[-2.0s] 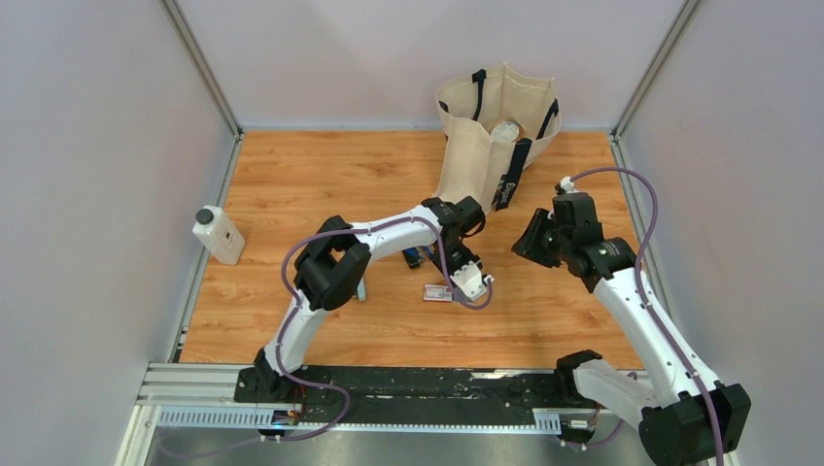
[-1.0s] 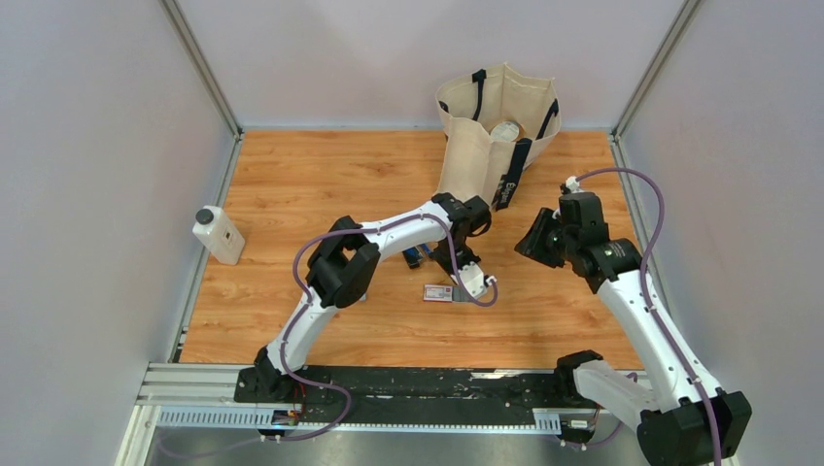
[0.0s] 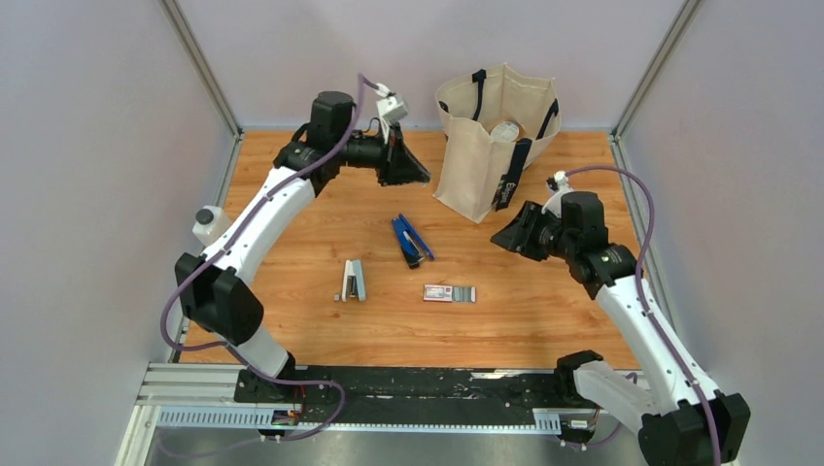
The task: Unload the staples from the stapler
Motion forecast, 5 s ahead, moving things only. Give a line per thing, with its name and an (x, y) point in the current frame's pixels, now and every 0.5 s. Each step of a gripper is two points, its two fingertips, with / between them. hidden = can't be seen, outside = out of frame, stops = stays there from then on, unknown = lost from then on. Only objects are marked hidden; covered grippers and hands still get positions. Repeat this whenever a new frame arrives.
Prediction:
robot's left gripper: (431, 177)/(432, 179) (433, 146)/(432, 146) (428, 153)/(426, 153) (424, 208)/(426, 211) (425, 269)/(423, 290) (440, 277)/(433, 298) (442, 280)/(437, 297) (443, 283)/(439, 297) (445, 286)/(441, 299) (443, 289)/(441, 294) (452, 278)/(451, 281)
robot's right gripper: (492, 238)/(504, 242) (463, 182)/(472, 181) (437, 179)/(445, 178) (465, 212)/(480, 212) (482, 232)/(498, 234) (501, 229)/(516, 233) stops

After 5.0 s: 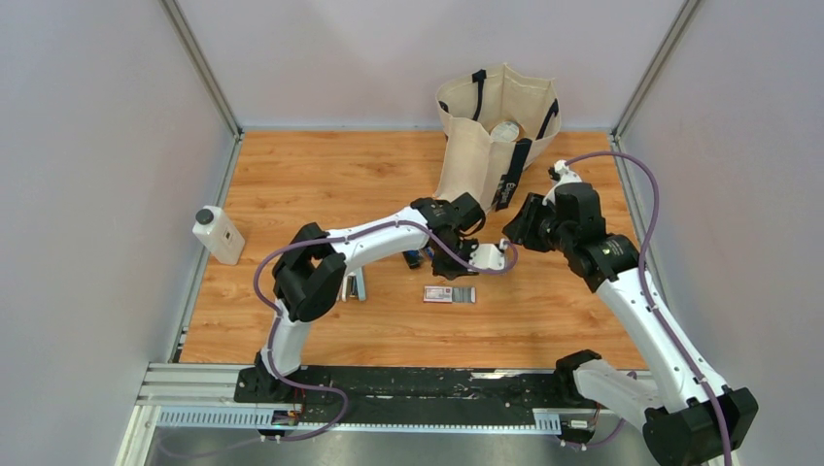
short silver staple strip: hidden (455, 189) (452, 186) (450, 180) (453, 177) (455, 176) (456, 178) (461, 209) (471, 285) (472, 299) (471, 299)
robot's left gripper: (453, 275)/(452, 278) (449, 180)/(451, 182) (457, 175)/(457, 175) (454, 170)/(453, 170) (457, 169)/(457, 169) (458, 170)/(457, 170) (458, 170)/(458, 170) (442, 171)/(444, 172) (410, 213)/(422, 222) (404, 252)/(415, 268) (398, 264)/(408, 281)
robot's right gripper: (505, 230)/(517, 232) (493, 218)/(511, 221) (471, 195)/(481, 194) (462, 179)/(468, 178) (450, 182)/(454, 182) (450, 177)/(452, 177) (454, 179)/(455, 179) (457, 202)/(460, 202) (470, 285)/(473, 286) (472, 296)/(476, 297) (462, 296)/(466, 296)

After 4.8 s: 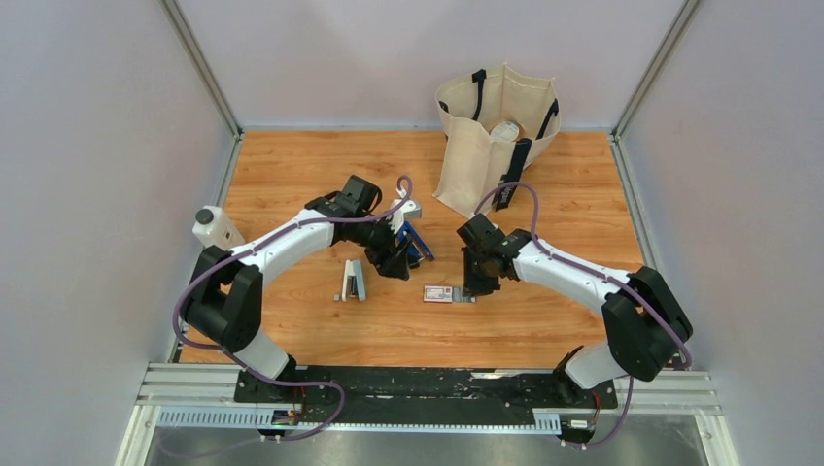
robot's left gripper: (399, 261)/(409, 277) (399, 263)/(409, 280) (400, 262)/(410, 280) (400, 262)/(410, 280) (400, 261)/(410, 280) (400, 260)/(410, 279) (404, 262)/(413, 281) (411, 273)/(420, 291) stops
robot's right gripper: (465, 294)/(469, 294) (463, 298)/(467, 298) (463, 300)/(467, 300) (461, 297)/(465, 297) (460, 297)/(467, 297) (458, 295)/(467, 295) (479, 277)/(482, 278) (478, 294)/(482, 295) stops

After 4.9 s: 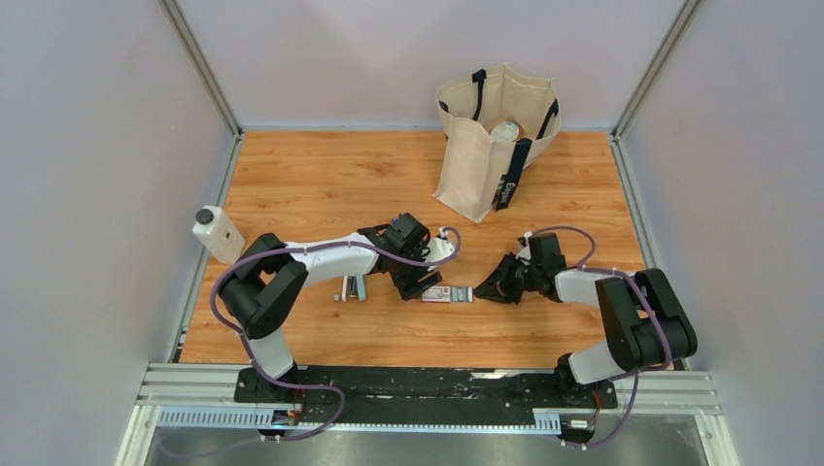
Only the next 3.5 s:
robot's left gripper: (411, 276)/(420, 296) (412, 276)/(420, 297) (413, 275)/(421, 297) (413, 275)/(422, 297) (414, 276)/(422, 297) (414, 276)/(421, 297) (414, 278)/(420, 299) (407, 234)/(417, 261)
robot's right gripper: (474, 290)/(476, 293) (474, 290)/(475, 292) (467, 292)/(469, 294) (459, 291)/(461, 293) (452, 286)/(454, 288) (448, 290)/(451, 292) (456, 290)/(464, 298) (470, 263)/(497, 276)

